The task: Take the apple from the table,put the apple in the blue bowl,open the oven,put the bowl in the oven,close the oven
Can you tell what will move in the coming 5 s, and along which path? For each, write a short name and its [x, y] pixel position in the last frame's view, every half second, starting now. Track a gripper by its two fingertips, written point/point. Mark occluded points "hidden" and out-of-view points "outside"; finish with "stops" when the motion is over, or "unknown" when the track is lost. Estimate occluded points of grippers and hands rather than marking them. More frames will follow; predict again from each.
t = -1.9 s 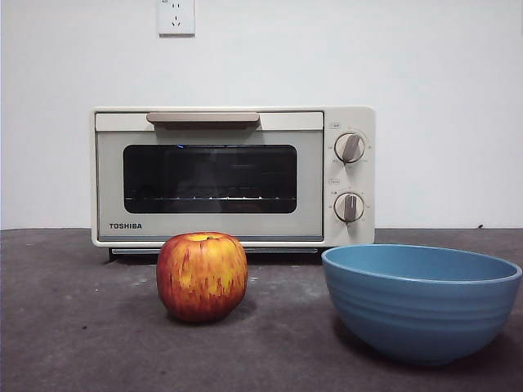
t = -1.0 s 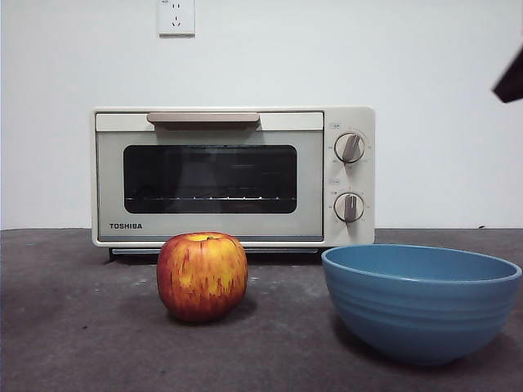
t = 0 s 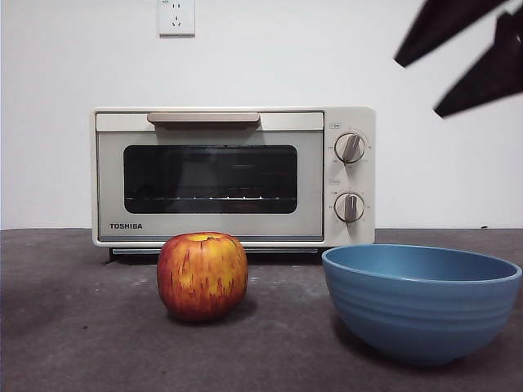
red and yellow apple: [202, 277] [202, 277] [202, 277] [202, 277] [204, 277] [237, 181] [352, 125] [400, 236] [408, 282] [406, 287] [406, 287]
left gripper: outside outside outside outside outside outside outside outside outside [98, 42]/[101, 36] [160, 82]/[163, 77]
right gripper: [399, 63]/[439, 114] [310, 78]/[371, 133] [217, 125]/[296, 168] [154, 223]/[243, 232] [158, 283]/[244, 271] [192, 191]/[279, 185] [307, 142]/[398, 127] [352, 261]/[448, 233] [355, 249]/[432, 237] [479, 204]/[500, 200] outside

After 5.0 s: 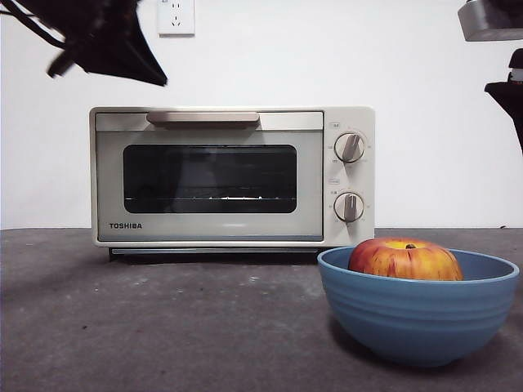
red and yellow apple: [406, 287] [406, 287] [406, 287] [406, 287] [406, 287] [408, 287] [354, 181] [265, 146] [241, 158] [233, 169] [226, 172]
blue bowl: [419, 304] [419, 304] [419, 304] [419, 304] [419, 304] [422, 304] [361, 198] [268, 160] [240, 168] [231, 177] [226, 180]
oven door with glass window: [210, 176] [210, 176] [198, 197] [190, 252] stops
left gripper: [163, 84]/[167, 79] [186, 116]/[191, 113] [187, 177]/[194, 173] [174, 156]/[181, 152] outside [43, 8]/[53, 2] [36, 12]/[46, 7] [34, 13]/[44, 8] [34, 14]/[44, 9] [30, 15]/[40, 10] [27, 16]/[38, 11]
right gripper: outside outside outside [502, 195]/[521, 200] [462, 246]/[521, 258] [468, 290]/[500, 295] [414, 190]/[434, 191] [315, 156]/[324, 161] [280, 169]/[286, 176] [264, 176]/[275, 185] [259, 168]/[279, 178]

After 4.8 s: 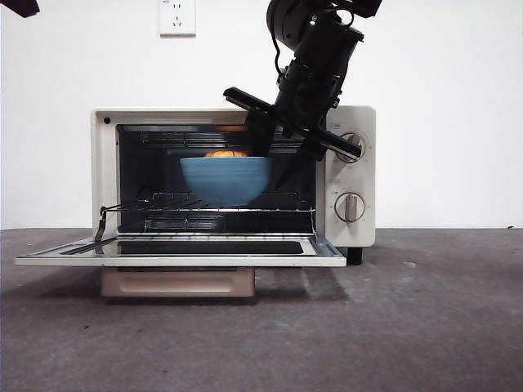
blue bowl: [226, 180] [226, 180] [226, 180] [226, 180] [226, 180] [226, 180] [228, 178] [231, 166] [231, 171] stops
oven door with glass window: [190, 253] [190, 253] [190, 253] [190, 253] [190, 253] [190, 253] [192, 249] [202, 188] [210, 177] stops
left gripper: [27, 16]/[38, 11] [27, 16]/[38, 11] [37, 21]/[46, 16] [20, 91]/[27, 85] [14, 175]/[21, 170] [36, 246]/[42, 242] [57, 273]/[62, 267] [101, 204]/[104, 199] [106, 189]/[109, 184] [76, 112]/[81, 106] [46, 39]/[52, 31]
right gripper: [257, 176]/[275, 189] [264, 154]/[285, 160] [289, 99]/[312, 105] outside [386, 3]/[409, 15] [419, 18]/[443, 32] [433, 18]/[456, 33] [434, 18]/[457, 33] [438, 22]/[463, 37] outside outside

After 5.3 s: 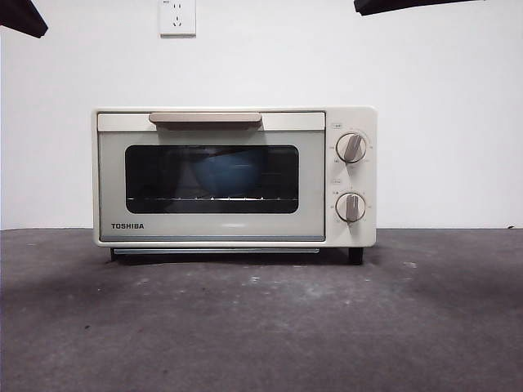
left gripper: [40, 37]/[47, 29] [40, 36]/[47, 28] [39, 24]/[46, 16] outside outside outside outside outside outside outside outside

